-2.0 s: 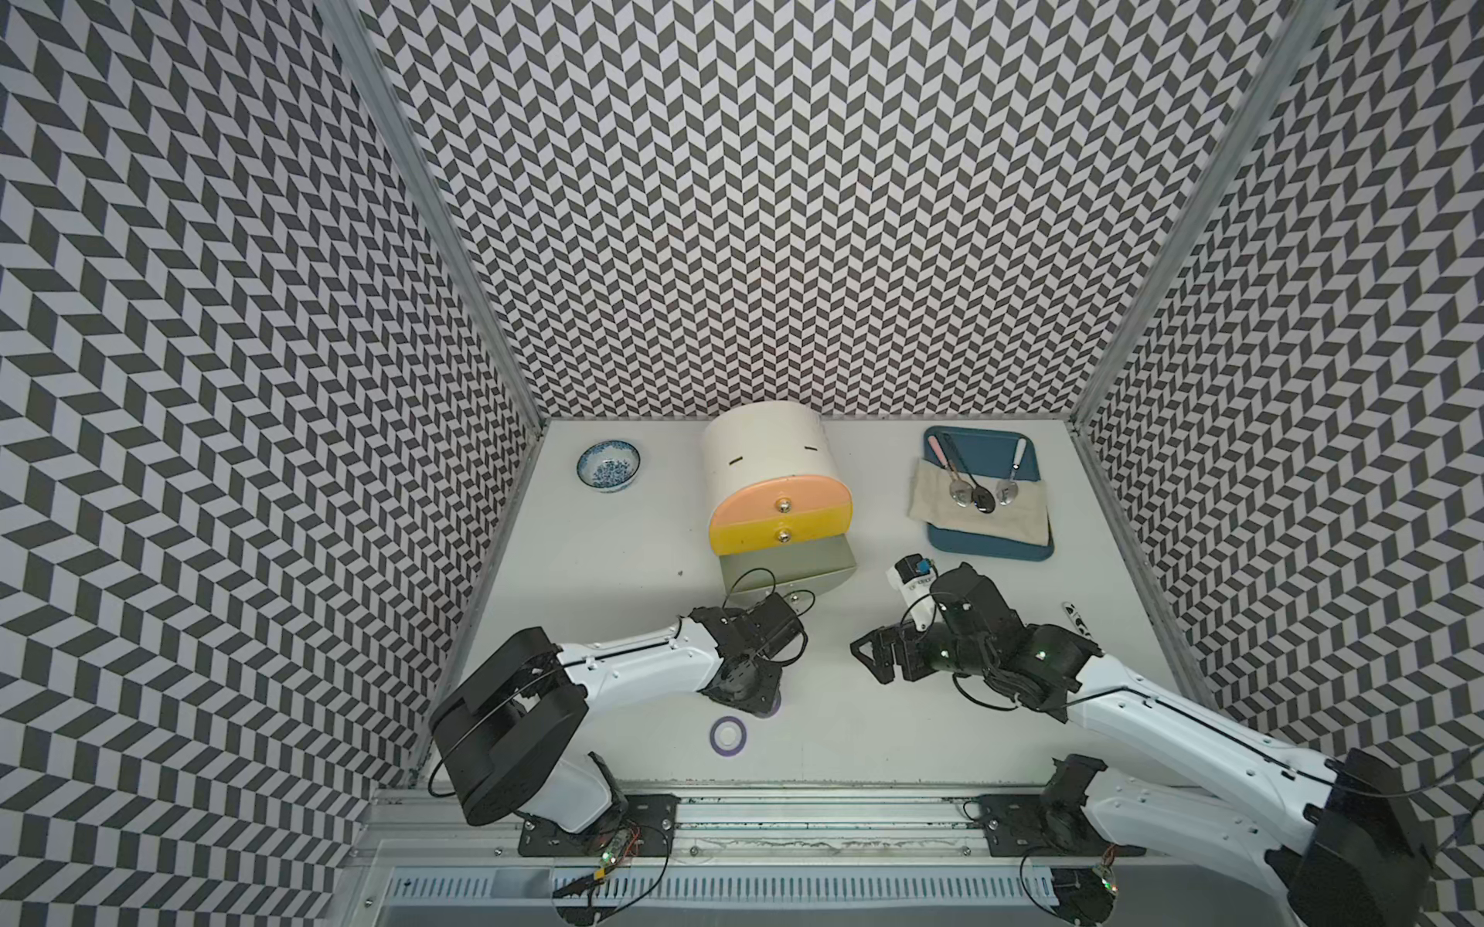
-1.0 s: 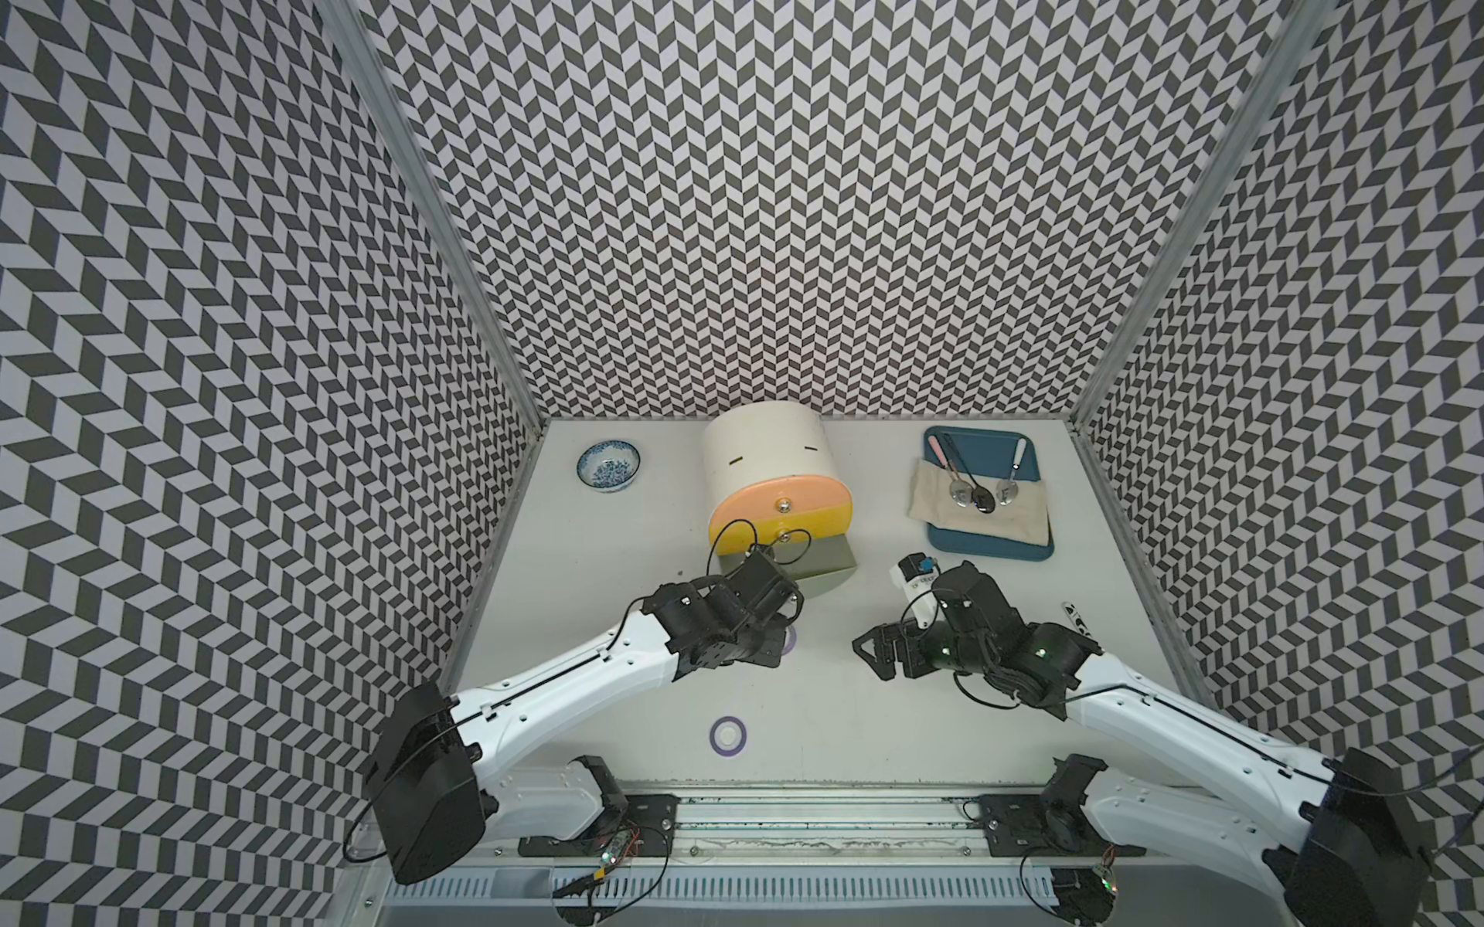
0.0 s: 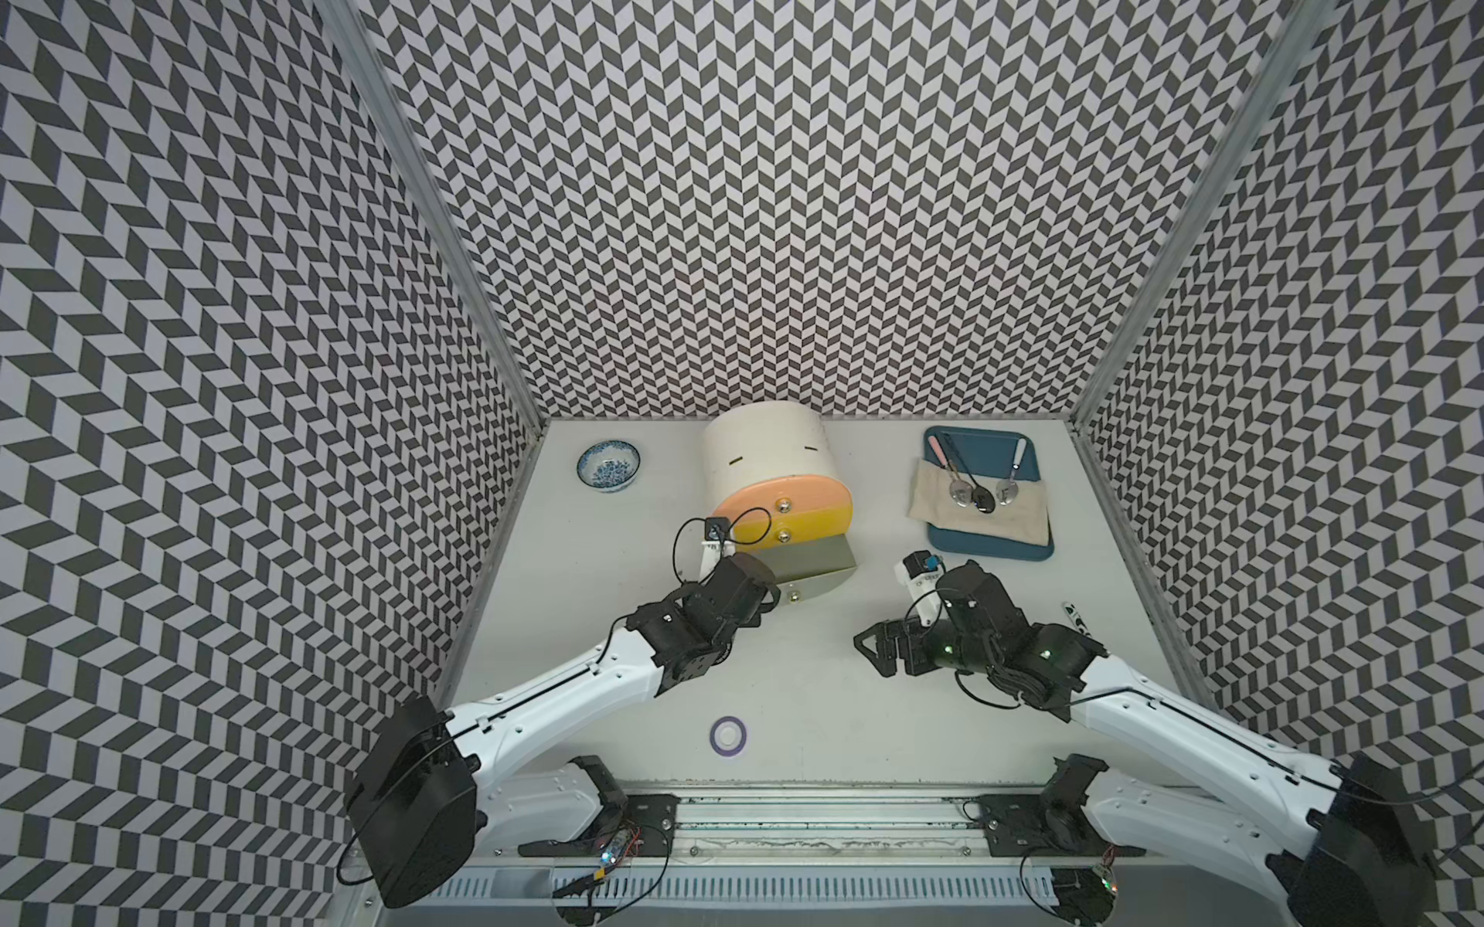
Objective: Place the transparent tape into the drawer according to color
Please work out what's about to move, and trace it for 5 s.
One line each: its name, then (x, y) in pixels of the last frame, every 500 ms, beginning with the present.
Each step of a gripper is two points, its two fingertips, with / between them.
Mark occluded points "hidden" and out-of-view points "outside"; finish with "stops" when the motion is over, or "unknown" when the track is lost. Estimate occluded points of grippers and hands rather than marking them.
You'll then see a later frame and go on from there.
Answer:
robot's left gripper: (726, 577)/(736, 577) (726, 567)/(736, 566) (724, 568)/(741, 568) (717, 570)/(757, 568) (718, 608)/(778, 612) (735, 697)/(788, 711) (732, 737)/(771, 750) (728, 738)/(758, 748) (744, 740)/(756, 744) stops

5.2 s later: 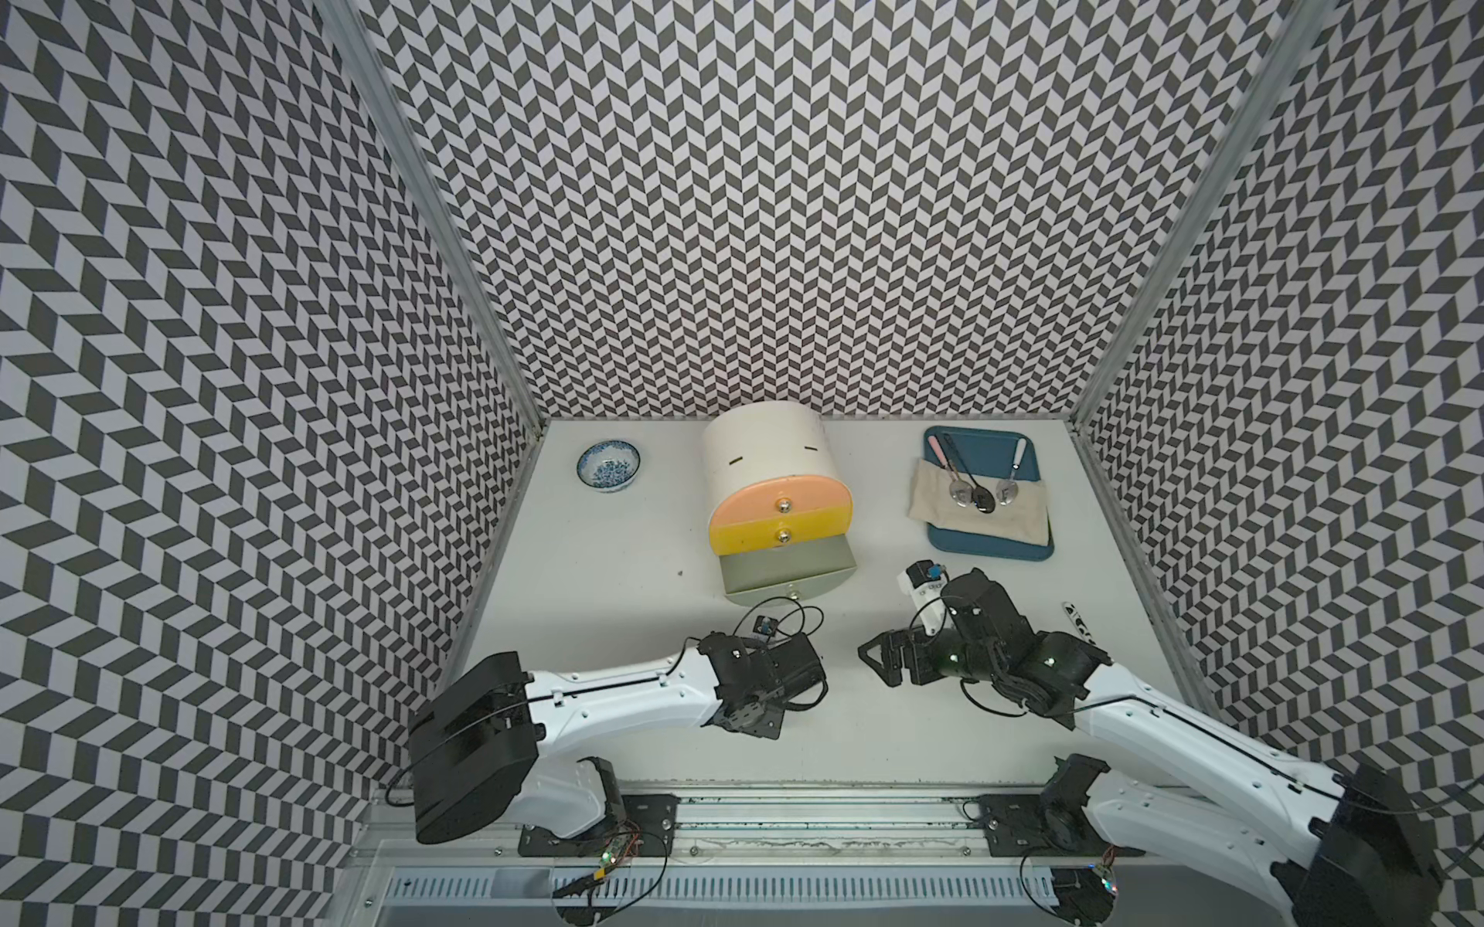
robot's left gripper: (745, 708)/(755, 711) (765, 624)/(775, 625) (765, 569)/(775, 569) (751, 555)/(761, 555) (750, 553)/(780, 554) (742, 543)/(792, 544) (709, 502)/(772, 503) (702, 473)/(752, 466) stops
robot's right gripper: (860, 653)/(906, 641) (861, 650)/(907, 638) (864, 646)/(909, 635) (864, 644)/(910, 634) (864, 643)/(910, 634) (858, 649)/(903, 640) (842, 641)/(886, 629) (819, 625)/(864, 612) (801, 624)/(843, 610) (795, 629)/(822, 620) (786, 619)/(802, 615)

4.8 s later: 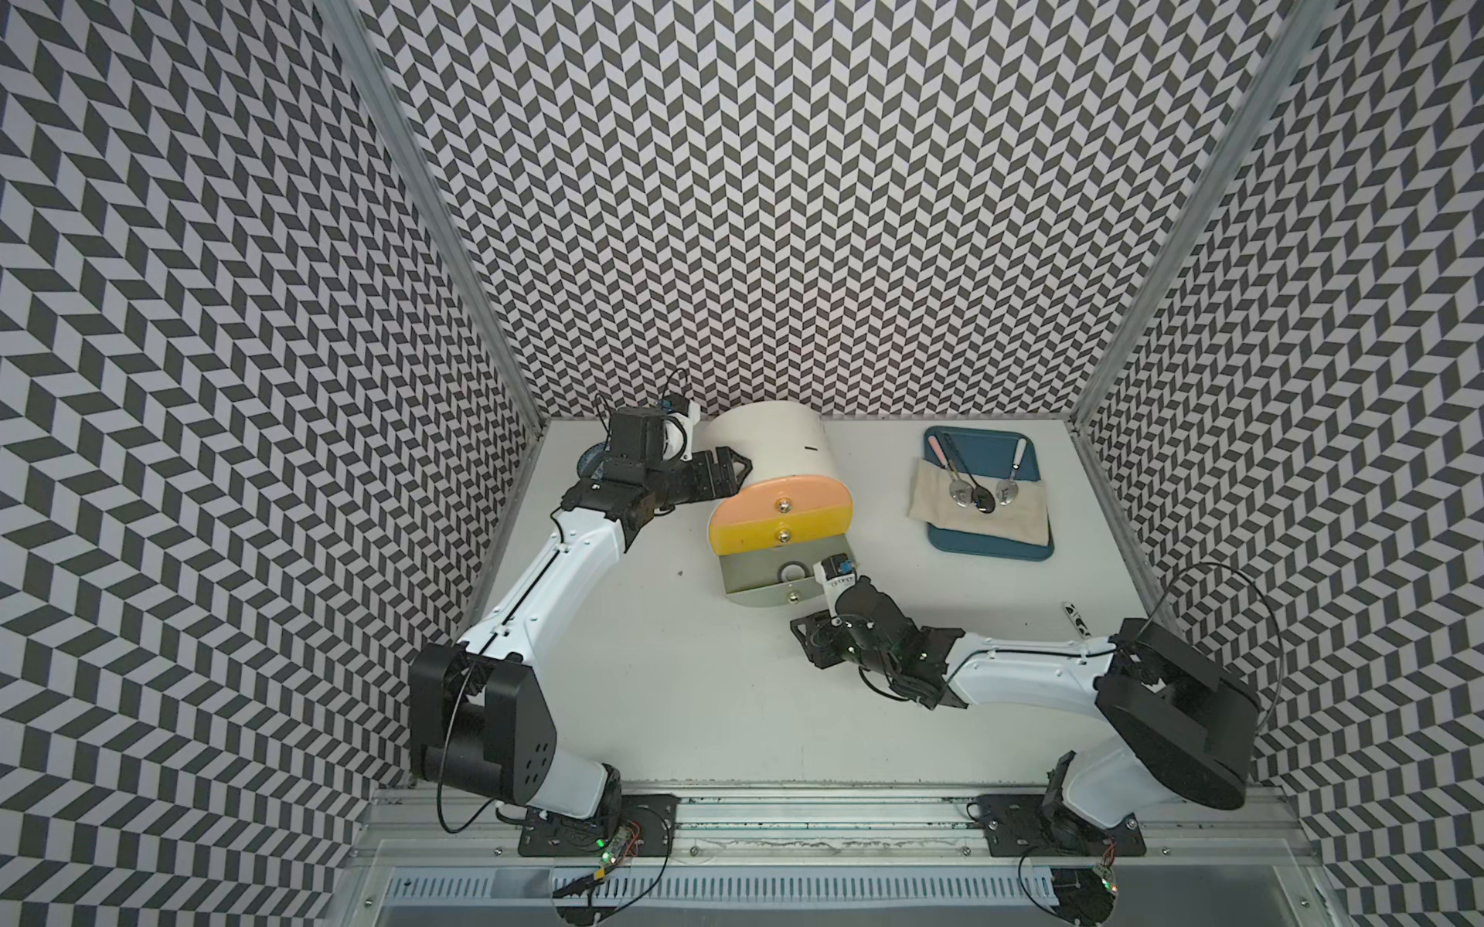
robot's left gripper: (708, 472)/(749, 465) (709, 472)/(749, 465) (710, 472)/(749, 465) (712, 473)/(751, 466) (715, 476)/(752, 470) (716, 475)/(753, 469) (716, 475)/(753, 469) (715, 475)/(754, 468) (680, 462)/(729, 457) (633, 505)/(687, 497) (598, 511)/(657, 503)
robot's right gripper: (791, 625)/(812, 619) (786, 612)/(795, 610) (778, 592)/(786, 590) (784, 580)/(792, 578) (787, 568)/(794, 567) (782, 550)/(789, 549) (778, 544)/(785, 543) (779, 545)/(809, 542) (796, 563)/(851, 553) (896, 505)/(956, 507) (977, 519)/(1037, 532)

